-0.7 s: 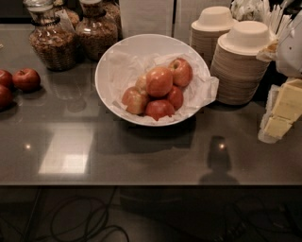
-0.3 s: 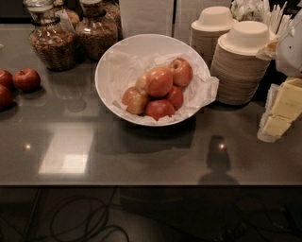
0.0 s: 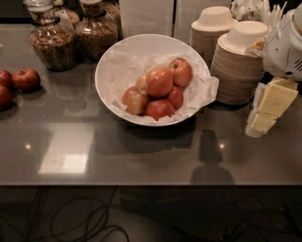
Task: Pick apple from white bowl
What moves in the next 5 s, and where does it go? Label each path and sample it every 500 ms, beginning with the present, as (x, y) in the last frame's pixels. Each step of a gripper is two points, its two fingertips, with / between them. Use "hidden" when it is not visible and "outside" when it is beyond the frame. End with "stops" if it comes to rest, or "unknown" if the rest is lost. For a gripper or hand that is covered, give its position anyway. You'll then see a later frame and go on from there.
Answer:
robot gripper with yellow fingers: (253, 135)/(247, 52) (235, 128)/(228, 50) (221, 124)/(212, 48) (209, 122)/(196, 46) (198, 116)/(184, 43) (187, 108)/(173, 40) (176, 100)/(162, 36) (172, 104)/(159, 42) (169, 108)/(153, 50) (167, 108)/(153, 55) (164, 105)/(153, 65)

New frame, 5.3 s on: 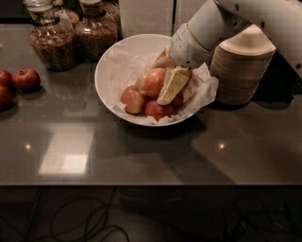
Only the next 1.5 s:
red-yellow apple: (157, 83) (158, 84) (160, 84) (162, 80)
robot gripper with yellow fingers: (162, 103)/(152, 69) (162, 102)/(152, 70) (160, 98)/(151, 69) (163, 95)/(153, 66)

